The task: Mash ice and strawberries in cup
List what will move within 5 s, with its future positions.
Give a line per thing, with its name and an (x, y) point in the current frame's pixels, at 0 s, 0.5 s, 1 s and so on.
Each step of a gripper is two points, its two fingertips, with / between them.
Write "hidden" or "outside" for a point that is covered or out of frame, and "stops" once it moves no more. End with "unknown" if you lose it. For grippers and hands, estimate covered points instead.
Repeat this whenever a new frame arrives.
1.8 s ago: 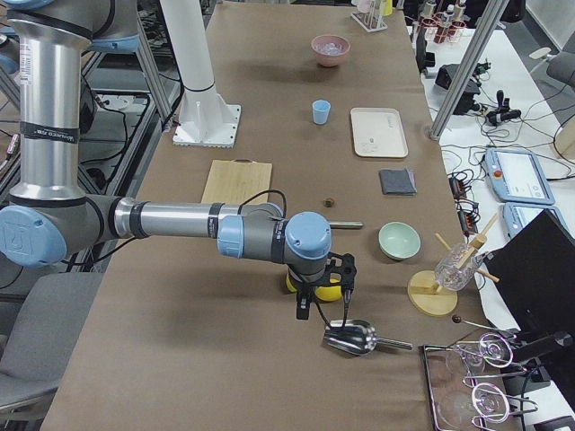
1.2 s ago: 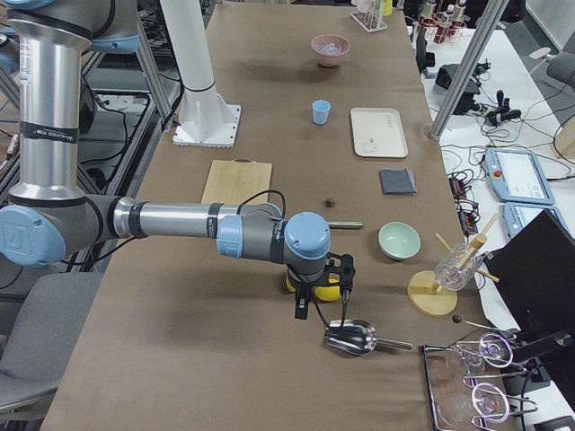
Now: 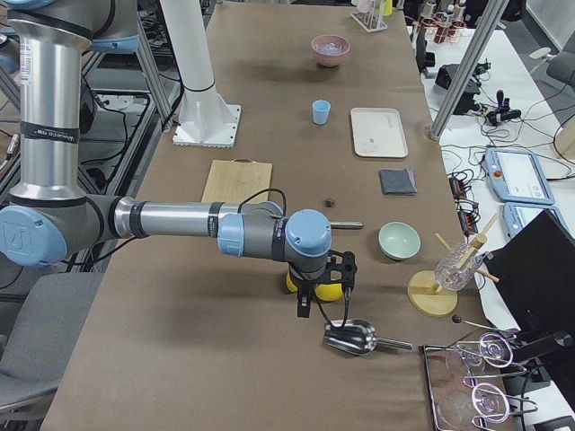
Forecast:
robot's left gripper: outside outside outside outside outside outside (332, 8)/(334, 15) (333, 21)/(337, 28) (331, 27)/(336, 35) (331, 37)/(338, 44) (332, 41)/(339, 48)
robot's right gripper: (308, 276)/(305, 309) (308, 276)/(306, 309) (309, 275)/(306, 309) (310, 272)/(308, 305) (312, 269)/(310, 302) (312, 268)/(311, 301) (312, 268)/(311, 301) (312, 261)/(311, 294) (311, 262)/(310, 295) (312, 260)/(311, 293) (315, 258)/(315, 290)

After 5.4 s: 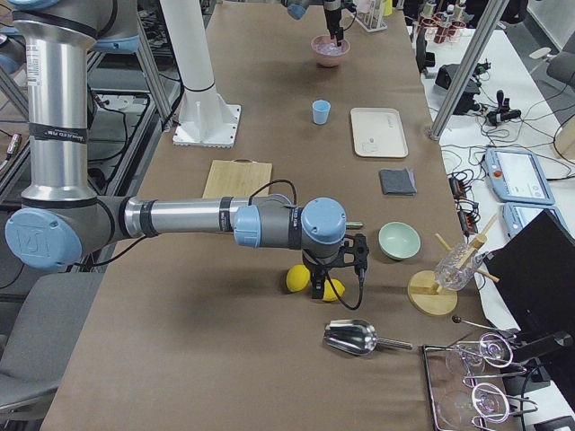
clear ice cube: (332, 48) (332, 48) (332, 48) (332, 48) (332, 48) (332, 48) (334, 43) (339, 32) (335, 47) (330, 67) (325, 88)
robot's left gripper: (331, 43)/(337, 49) (329, 43)/(334, 50) (328, 44)/(333, 51) (327, 45)/(333, 51) (328, 47)/(331, 52) (328, 49)/(330, 52) (330, 45)/(332, 47) (336, 32)/(338, 33) (346, 39)/(348, 40) (338, 69)/(340, 70) (329, 91)/(331, 92)
robot's right gripper: (317, 258)/(317, 290) (318, 258)/(317, 291) (318, 258)/(318, 291) (318, 257)/(318, 290) (319, 257)/(319, 289) (319, 256)/(319, 289) (319, 255)/(320, 288) (322, 253)/(322, 286) stops

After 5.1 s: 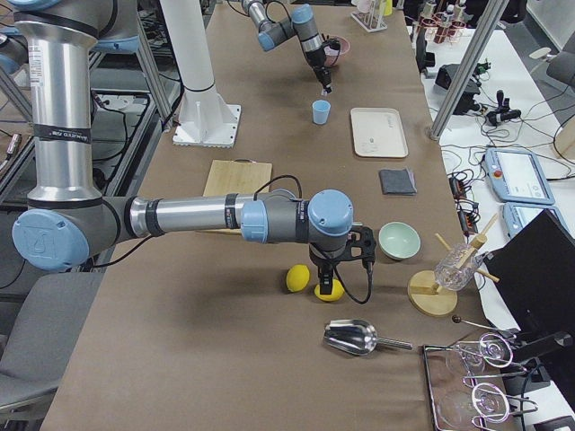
robot's left gripper: (327, 95)/(329, 96) (322, 102)/(324, 103) (321, 101)/(324, 104) (320, 97)/(326, 102) (328, 73)/(334, 80) (334, 50)/(337, 60) (332, 38)/(333, 47) (332, 35)/(331, 44) (331, 39)/(331, 49) (330, 47)/(330, 55) (330, 49)/(330, 57)

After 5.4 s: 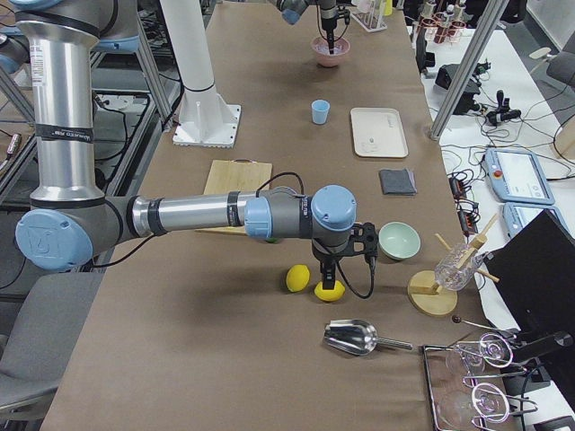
clear ice cube: (331, 52) (331, 52) (331, 52) (331, 52) (331, 52) (336, 51) (341, 49) (339, 59) (331, 76) (324, 92) hidden
robot's left gripper: (329, 50)/(330, 57) (329, 51)/(330, 58) (329, 53)/(330, 59) (328, 56)/(329, 59) (329, 54)/(329, 57) (331, 49)/(331, 52) (339, 47)/(339, 49) (339, 62)/(340, 63) (325, 86)/(326, 87) (320, 99)/(321, 100) (321, 101)/(322, 102)

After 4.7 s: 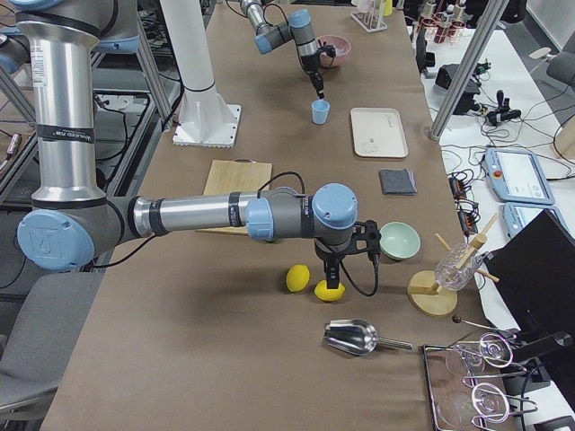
red strawberry: hidden hidden hidden (329, 202) (329, 202) (329, 202) (329, 202) (330, 201) (332, 200) (334, 199) (330, 167)
robot's left gripper: (320, 100)/(322, 102) (320, 99)/(323, 102) (323, 89)/(328, 94) (330, 71)/(334, 76) (330, 52)/(332, 57) (329, 45)/(331, 50) stops
robot's right gripper: (329, 249)/(331, 281) (329, 248)/(332, 280) (350, 221)/(357, 252) (358, 175)/(367, 200) (344, 153)/(352, 173) (332, 167)/(339, 186) (329, 183)/(335, 201) (327, 188)/(334, 206) (328, 193)/(333, 209) (332, 197)/(334, 203) (345, 156)/(348, 163)

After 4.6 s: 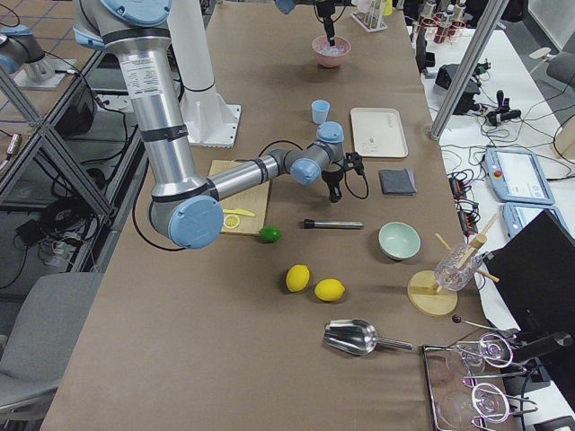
red strawberry: (334, 199) (330, 163) (326, 126) (323, 99) hidden hidden hidden hidden hidden hidden hidden
robot's right gripper: (333, 195)/(335, 202) (346, 149)/(349, 156) (331, 100)/(333, 107) (322, 93)/(324, 99) (321, 97)/(323, 103) (320, 100)/(323, 107) (323, 88)/(329, 104) (340, 94)/(344, 113) (353, 148)/(358, 166) (348, 197)/(355, 217) (349, 211)/(355, 230)

